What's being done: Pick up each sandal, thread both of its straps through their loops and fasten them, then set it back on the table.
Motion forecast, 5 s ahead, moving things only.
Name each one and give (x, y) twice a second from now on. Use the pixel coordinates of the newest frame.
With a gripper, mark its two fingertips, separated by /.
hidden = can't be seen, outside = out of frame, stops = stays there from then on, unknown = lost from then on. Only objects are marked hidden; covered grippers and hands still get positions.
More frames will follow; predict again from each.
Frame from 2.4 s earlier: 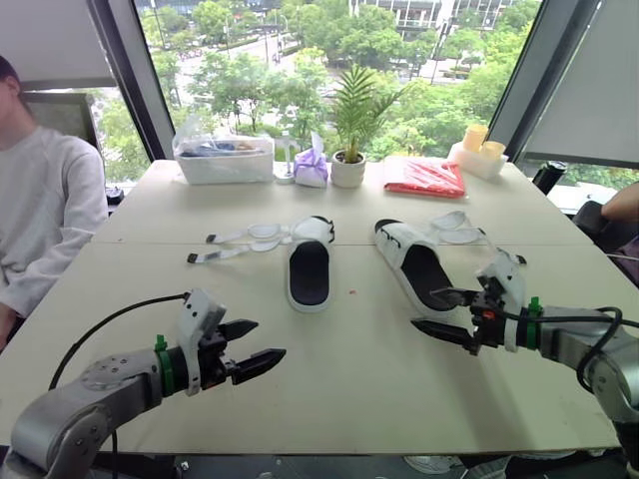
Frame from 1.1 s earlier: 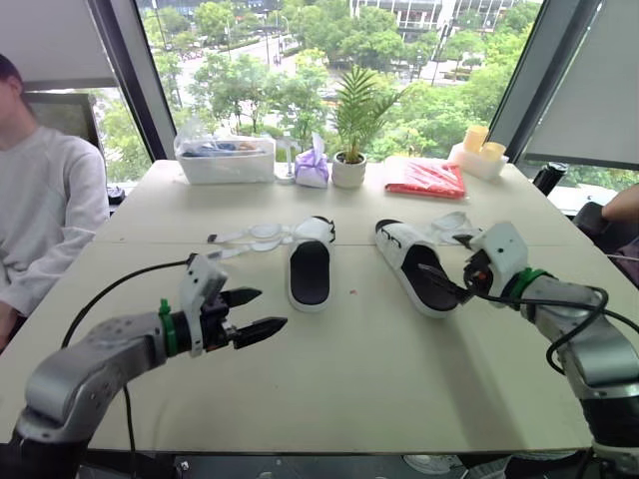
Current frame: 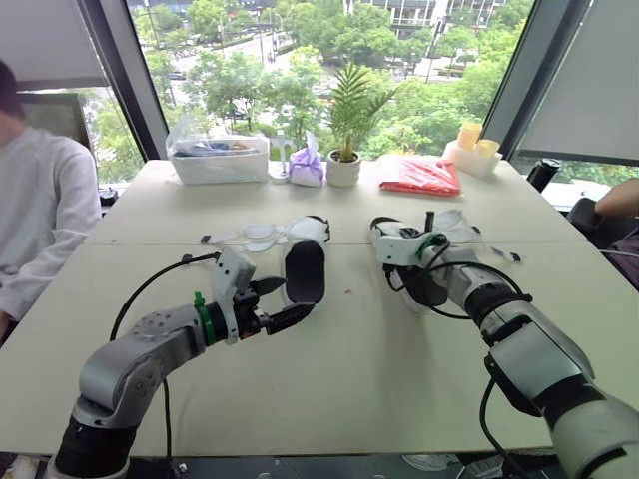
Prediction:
white sandal with black sole: (415, 262) (406, 289) (397, 316) (390, 337) (393, 337) (395, 336) (392, 337) (392, 338) (392, 339) (391, 342) (394, 344)
left gripper: (287, 280)/(315, 304) (289, 289)/(315, 316) (292, 298)/(316, 327) (299, 307)/(319, 337) (320, 322)/(329, 339) (337, 333)/(337, 341) (336, 333)/(336, 341) (335, 334)/(335, 342) (335, 336)/(335, 344) stops
right gripper: (404, 253)/(393, 261) (389, 269)/(386, 284) (374, 284)/(379, 307) (365, 290)/(376, 316) (385, 257)/(387, 271) (401, 233)/(396, 237) (402, 247)/(396, 251) (391, 262)/(388, 268) (372, 279)/(374, 287) (372, 319)/(373, 350) (461, 277)/(437, 319)

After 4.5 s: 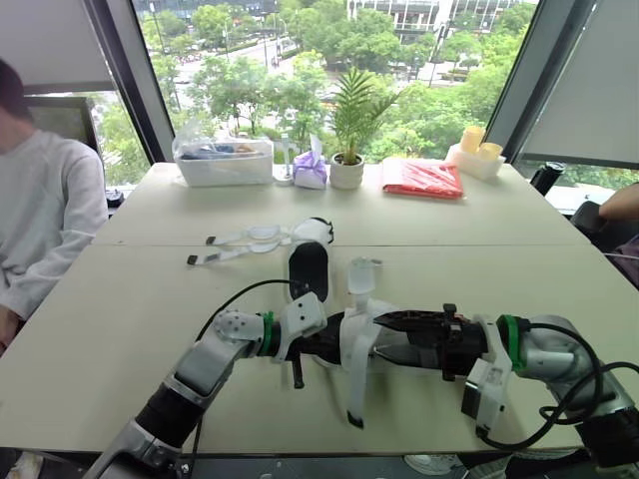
white sandal with black sole: (391, 342) (394, 344) (398, 344) (400, 343) (402, 341) stops
left gripper: (335, 337)/(335, 345) (340, 337)/(340, 345) (344, 335)/(344, 343) (346, 335)/(346, 343) stops
right gripper: (372, 319)/(373, 350) (461, 277)/(437, 319) (414, 398)/(401, 431) (408, 362)/(399, 384) (402, 325)/(397, 338) (397, 304)/(395, 307) (402, 322)/(400, 325) (390, 337)/(388, 340) (396, 353)/(393, 358) (401, 369)/(398, 376) (402, 384)/(400, 391)

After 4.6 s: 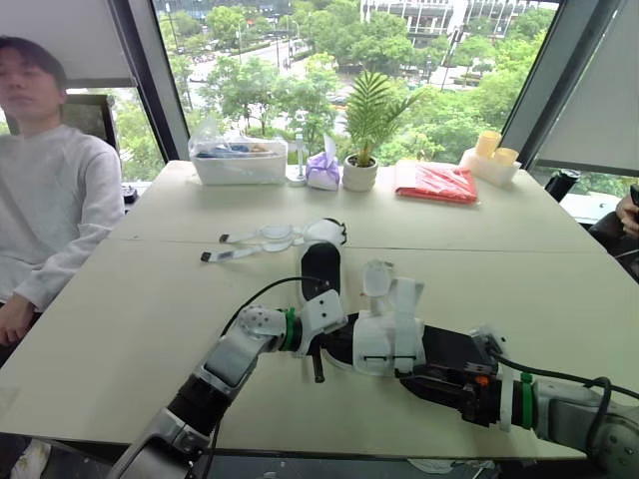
right gripper: (402, 372)/(399, 379) (402, 387)/(400, 394) (402, 402)/(400, 409) (393, 345)/(391, 350) (398, 307)/(395, 311) (408, 278)/(393, 289) (412, 266)/(394, 278) (402, 259)/(386, 269) (382, 251)/(371, 258) (363, 244)/(356, 248) (355, 247)/(354, 252)

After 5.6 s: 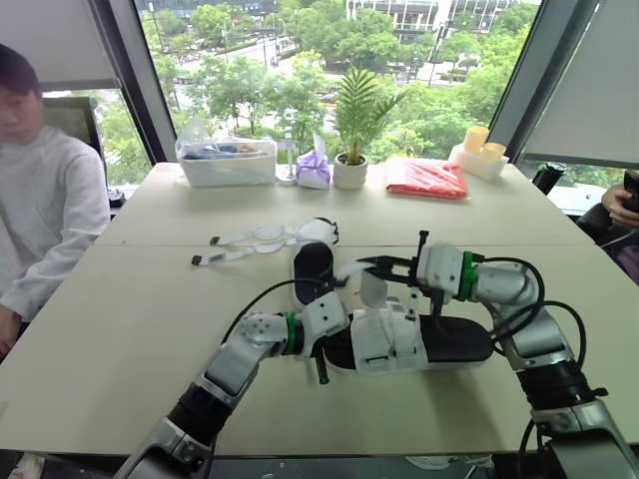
white sandal with black sole: (401, 334) (403, 339) (405, 343) (408, 346) (412, 347) stops
right gripper: (355, 259)/(362, 268) (379, 274)/(383, 296) (402, 288)/(403, 323) (433, 315)/(431, 355) (436, 364)/(429, 395) (395, 394)/(385, 409) (377, 365)/(374, 368) (364, 315)/(361, 318) (368, 323)/(365, 326) (371, 331)/(368, 334) (382, 350)/(376, 357)

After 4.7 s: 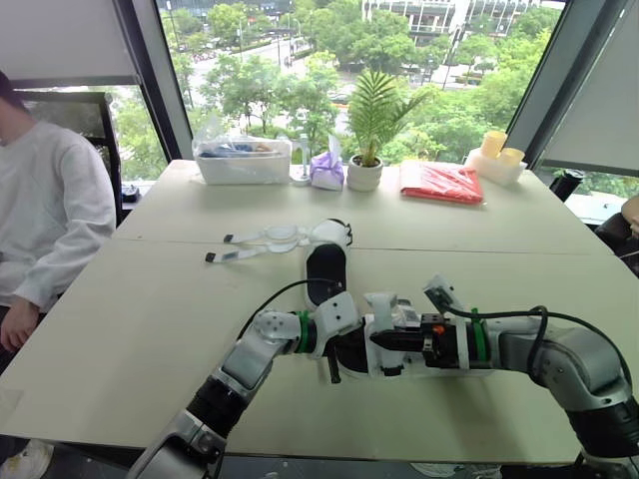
right gripper: (372, 334)/(369, 337) (389, 360)/(381, 370) (405, 386)/(393, 404) (398, 374)/(383, 389) (383, 366)/(380, 374) (388, 374)/(380, 386) (396, 380)/(379, 399) (388, 372)/(373, 387) (383, 375)/(378, 380) (395, 373)/(381, 384) (391, 366)/(376, 377)

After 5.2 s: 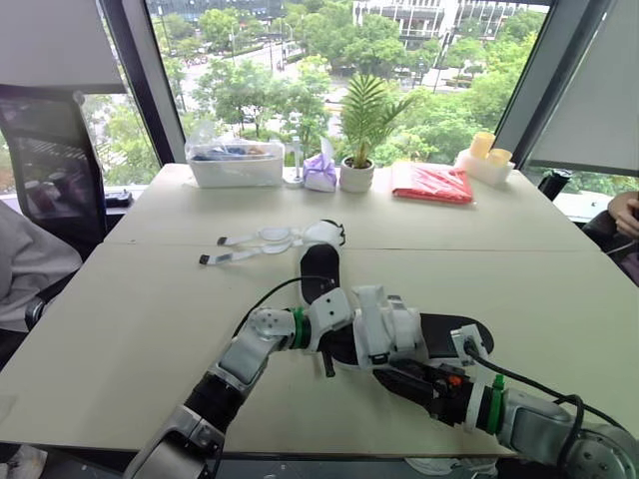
right gripper: (383, 363)/(372, 371) (383, 360)/(380, 364) (403, 332)/(391, 352) (382, 316)/(375, 325) (377, 318)/(372, 323) (395, 347)/(387, 359) (413, 375)/(402, 394) (395, 368)/(379, 389) (394, 361)/(380, 382) (384, 386)/(377, 396) (373, 374)/(370, 380)

